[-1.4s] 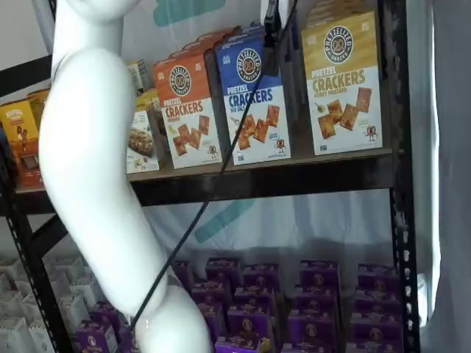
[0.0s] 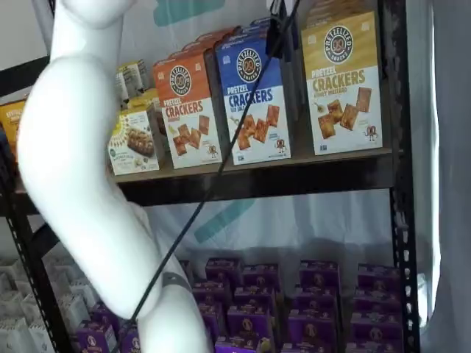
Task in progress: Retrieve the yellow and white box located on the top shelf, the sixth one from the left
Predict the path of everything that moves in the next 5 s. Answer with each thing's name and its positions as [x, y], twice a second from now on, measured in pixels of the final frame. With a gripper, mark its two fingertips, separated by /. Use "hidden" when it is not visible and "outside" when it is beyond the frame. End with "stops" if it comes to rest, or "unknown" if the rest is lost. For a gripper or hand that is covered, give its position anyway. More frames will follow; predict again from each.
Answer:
robot gripper: [274, 57]/[280, 54] [280, 50]/[285, 47] [293, 48]/[296, 46] [307, 47]/[307, 46] [314, 46]/[313, 46] [316, 46]/[315, 46] [316, 49]/[315, 49] [317, 51]/[315, 50] stops

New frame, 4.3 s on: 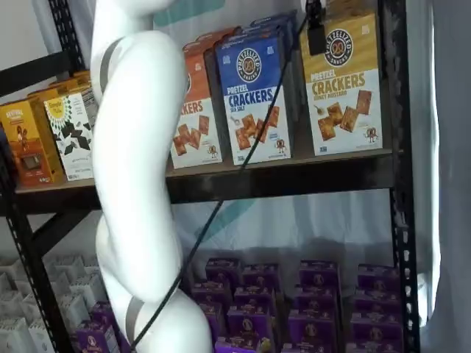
yellow and white pretzel crackers box: [343, 86] [343, 86] [343, 86] [343, 86] [343, 86] [339, 85] [340, 85] [342, 85] [336, 84] [318, 93] [289, 114]
robot gripper: [317, 54]/[316, 53] [317, 54]/[316, 53] [317, 54]/[316, 53] [318, 54]/[316, 53] [318, 54]/[316, 52] [316, 49]/[315, 46] [317, 46]/[316, 44] [319, 44]/[318, 42] [313, 42]/[312, 40] [294, 48]/[294, 46] [264, 67]/[266, 64]

